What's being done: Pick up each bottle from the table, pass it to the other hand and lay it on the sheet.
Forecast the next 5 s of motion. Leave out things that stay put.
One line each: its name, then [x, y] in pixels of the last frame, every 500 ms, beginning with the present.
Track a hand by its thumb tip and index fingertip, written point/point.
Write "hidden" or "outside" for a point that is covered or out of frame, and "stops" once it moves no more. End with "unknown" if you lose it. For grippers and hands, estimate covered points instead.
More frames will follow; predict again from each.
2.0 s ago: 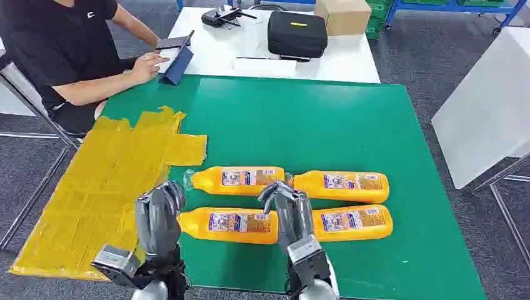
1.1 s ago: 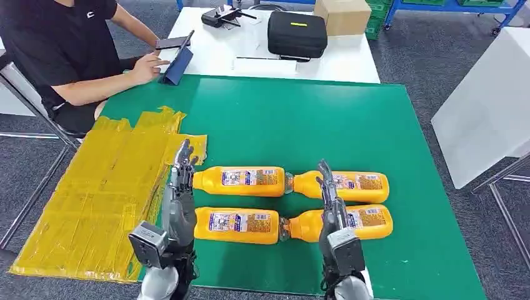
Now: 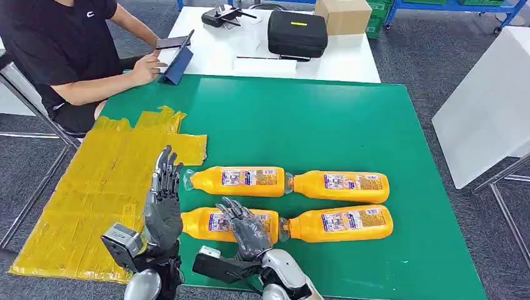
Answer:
orange detergent bottle: [226, 225] [226, 225] [226, 225] [226, 224] [227, 217] [217, 211] [227, 190] [221, 192] [194, 213] [181, 224] [181, 227]
left robot hand: [180, 222]/[169, 147] [173, 227]/[159, 149] [172, 228]/[159, 150] [171, 229]/[158, 151] [171, 226]/[160, 149] [157, 230]/[134, 156] [146, 214]/[126, 168] [178, 222]/[157, 173] [189, 230]/[166, 175] [191, 235]/[168, 178] [194, 236]/[184, 200]
right robot hand: [224, 253]/[217, 206] [223, 253]/[221, 201] [231, 250]/[228, 200] [237, 247]/[234, 200] [242, 239]/[237, 201] [230, 233]/[237, 200] [232, 229]/[249, 185] [230, 233]/[248, 188] [211, 251]/[219, 204] [200, 259]/[204, 214] [201, 262]/[201, 216]
human hand on the left: [157, 56]/[167, 64] [157, 56]/[169, 63] [155, 57]/[166, 63] [156, 62]/[166, 67] [166, 71]/[178, 77] stops

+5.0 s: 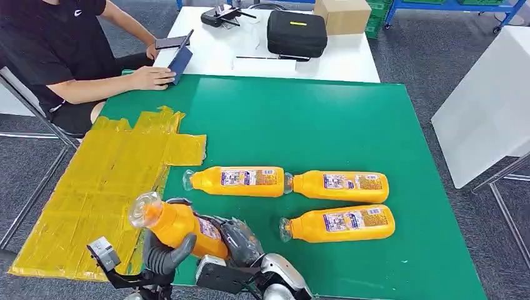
orange detergent bottle: [181, 227] [188, 212] [169, 214] [151, 215] [138, 210] [152, 195] [147, 201] [163, 223] stops
left robot hand: [194, 236]/[184, 200] [210, 215]/[181, 189] [194, 218]/[175, 188] [178, 221]/[170, 188] [166, 220]/[168, 183] [170, 217]/[175, 173] [162, 224]/[168, 183] [151, 247]/[163, 199] [149, 249]/[161, 200] [147, 251]/[159, 201] [145, 253]/[156, 201]
right robot hand: [201, 262]/[201, 216] [205, 256]/[220, 191] [230, 259]/[243, 196] [254, 262]/[265, 202] [277, 264]/[287, 206] [303, 250]/[308, 197] [315, 247]/[320, 194] [331, 261]/[338, 213] [335, 259]/[341, 210] [339, 258]/[344, 208] [344, 257]/[348, 208]
human hand on the left: [164, 70]/[176, 75] [164, 70]/[176, 75] [165, 70]/[176, 75] [165, 71]/[177, 76] [166, 71]/[179, 77] [159, 43]/[166, 50] [162, 46]/[170, 52] [159, 40]/[168, 46] [162, 40]/[171, 46] [164, 40]/[174, 47] [166, 41]/[176, 47]
human hand on the right: [158, 43]/[152, 56] [158, 43]/[152, 56] [159, 44]/[153, 58] [161, 45]/[155, 59] [161, 46]/[157, 61] [166, 50]/[163, 65] [166, 50]/[162, 63] [164, 44]/[159, 56] stops

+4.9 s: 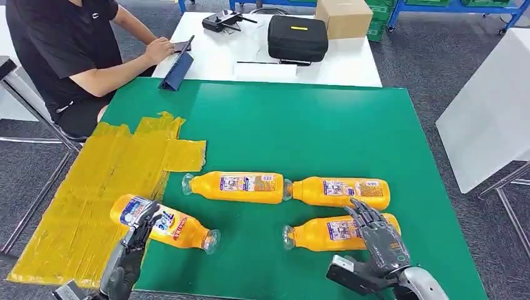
orange detergent bottle: [163, 223] [163, 223] [162, 223] [161, 223] [159, 222] [161, 223] [108, 138] [185, 65] [189, 63] stops
orange detergent bottle: [344, 233] [346, 233] [347, 225] [335, 225] [267, 222] [224, 211] [190, 225] [157, 245] [155, 247] [161, 222] [128, 197]
left robot hand: [146, 253]/[157, 201] [141, 253]/[152, 200] [137, 255]/[153, 191] [146, 254]/[159, 193] [168, 256]/[164, 201] [194, 252]/[173, 207] [200, 251]/[185, 186] [187, 258]/[179, 201] [185, 259]/[176, 220] [184, 235]/[165, 200] [130, 217]/[116, 182]
right robot hand: [341, 257]/[345, 206] [354, 259]/[357, 215] [364, 244]/[369, 209] [352, 245]/[356, 210] [292, 250]/[292, 208] [246, 246]/[252, 196] [220, 260]/[224, 211] [203, 273]/[195, 222] [201, 274]/[194, 224] [221, 260]/[222, 201] [259, 219]/[265, 168]
human hand on the left: [166, 41]/[176, 47] [166, 41]/[176, 48] [159, 42]/[168, 51] [156, 44]/[165, 51] [148, 92]/[147, 105] [142, 181]/[125, 205] [108, 126]/[118, 151] [177, 82]/[194, 89] [163, 82]/[173, 90] [161, 82]/[167, 91] [162, 81]/[168, 89]

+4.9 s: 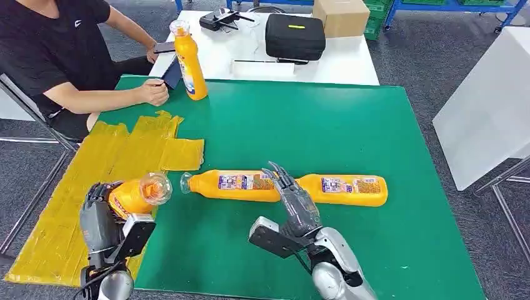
orange detergent bottle: [132, 197] [110, 194] [105, 189] [114, 187] [139, 188] [156, 189] [156, 189] [157, 188] [120, 155] [93, 116] [147, 85]
orange detergent bottle: [234, 186] [234, 186] [234, 185] [234, 184] [238, 179] [240, 178] [240, 179] [242, 178] [241, 179] [237, 178] [220, 166]
orange detergent bottle: [336, 190] [336, 190] [337, 190] [338, 190] [341, 190] [344, 191] [343, 190] [344, 190] [346, 194] stops
left robot hand: [132, 219]/[118, 183] [121, 210]/[105, 175] [120, 202]/[105, 168] [129, 200]/[116, 166] [150, 202]/[146, 169] [166, 207]/[166, 164] [166, 207]/[166, 164] [177, 219]/[171, 159] [159, 216]/[160, 150] [137, 214]/[147, 148] [136, 230]/[139, 172]
right robot hand: [258, 222]/[263, 170] [262, 206]/[269, 160] [260, 194]/[269, 156] [258, 191]/[266, 158] [255, 190]/[262, 161] [248, 192]/[253, 162] [246, 194]/[251, 164] [260, 196]/[267, 168] [264, 197]/[272, 170] [263, 197]/[271, 171] [251, 194]/[257, 164]
human hand on the left: [162, 81]/[168, 89] [162, 81]/[168, 89] [162, 80]/[167, 88] [162, 79]/[167, 87] [161, 78]/[166, 87] [138, 78]/[146, 86] [96, 146]/[75, 177] [97, 160]/[75, 190] [101, 138]/[101, 167] [113, 110]/[134, 138] [151, 97]/[168, 117]

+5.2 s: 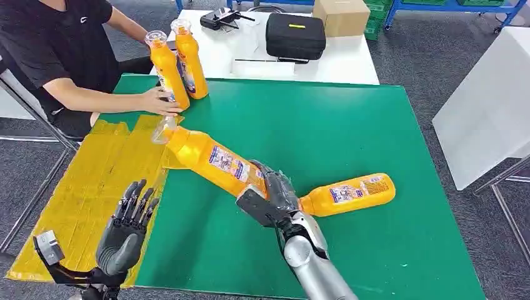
orange detergent bottle: [214, 162] [185, 190] [157, 217] [128, 245] [113, 238] [97, 230] [81, 222] [95, 215] [121, 215] [135, 214] [138, 210]
left robot hand: [135, 236]/[136, 182] [139, 245]/[137, 188] [142, 254]/[137, 194] [146, 263]/[138, 200] [137, 249]/[124, 199] [129, 236]/[110, 198] [120, 222]/[96, 196] [108, 234]/[95, 192] [134, 233]/[127, 195] [150, 229]/[146, 193] [155, 225]/[151, 185]
right robot hand: [246, 192]/[252, 162] [227, 217]/[227, 181] [208, 242]/[202, 201] [189, 267]/[177, 221] [204, 259]/[202, 209] [219, 251]/[227, 196] [234, 244]/[252, 184] [283, 220]/[303, 165] [313, 217]/[330, 163] [327, 213]/[341, 161] [333, 207]/[346, 156]
human hand on the left: [166, 91]/[181, 109] [161, 75]/[176, 88] [157, 59]/[170, 66] [153, 43]/[164, 45] [152, 42]/[162, 44] [150, 40]/[161, 44] [149, 39]/[159, 43] [146, 27]/[156, 33] [113, 53]/[125, 64] [91, 72]/[102, 86] [82, 80]/[89, 94]
human hand on the right: [157, 46]/[154, 61] [158, 44]/[160, 54] [158, 42]/[166, 47] [159, 40]/[172, 40] [158, 40]/[169, 41] [157, 40]/[167, 43] [156, 40]/[164, 45] [152, 36]/[158, 43] [155, 43]/[156, 55] [158, 47]/[156, 61] [159, 48]/[157, 62]

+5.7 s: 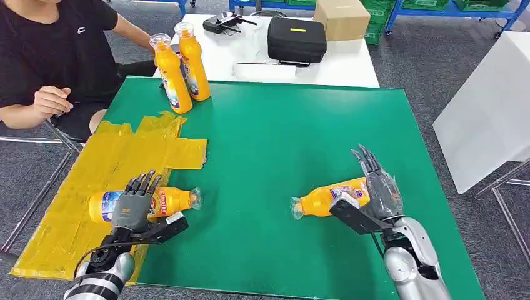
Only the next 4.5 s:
orange detergent bottle: [143, 204] [143, 204] [142, 208] [144, 190] [142, 160] [142, 124] [142, 88] [143, 81] stops
left robot hand: [161, 219]/[159, 175] [161, 219]/[160, 176] [165, 212]/[151, 177] [156, 209]/[141, 169] [150, 206]/[137, 162] [154, 204]/[141, 161] [157, 203]/[146, 159] [162, 198]/[152, 153] [166, 192]/[159, 148] [168, 190]/[161, 146]
right robot hand: [341, 199]/[352, 150] [340, 196]/[351, 146] [338, 196]/[349, 148] [336, 198]/[349, 151] [341, 199]/[355, 156] [349, 196]/[360, 157] [357, 194]/[364, 157] [354, 198]/[356, 164] [356, 202]/[357, 170] [360, 203]/[363, 173]
human hand on the left: [69, 90]/[72, 106] [68, 86]/[72, 103] [70, 89]/[74, 105] [91, 131]/[86, 143] [124, 141]/[118, 161] [120, 100]/[121, 116] [115, 60]/[123, 72] [139, 41]/[149, 45] [152, 46]/[161, 50] [153, 46]/[162, 50]
human hand on the right: [161, 50]/[159, 64] [161, 50]/[159, 64] [161, 49]/[159, 63] [158, 46]/[157, 61] [158, 46]/[156, 61] [158, 46]/[155, 60] [157, 46]/[154, 59] [159, 43]/[165, 50] [161, 41]/[174, 45] [161, 41]/[176, 45]

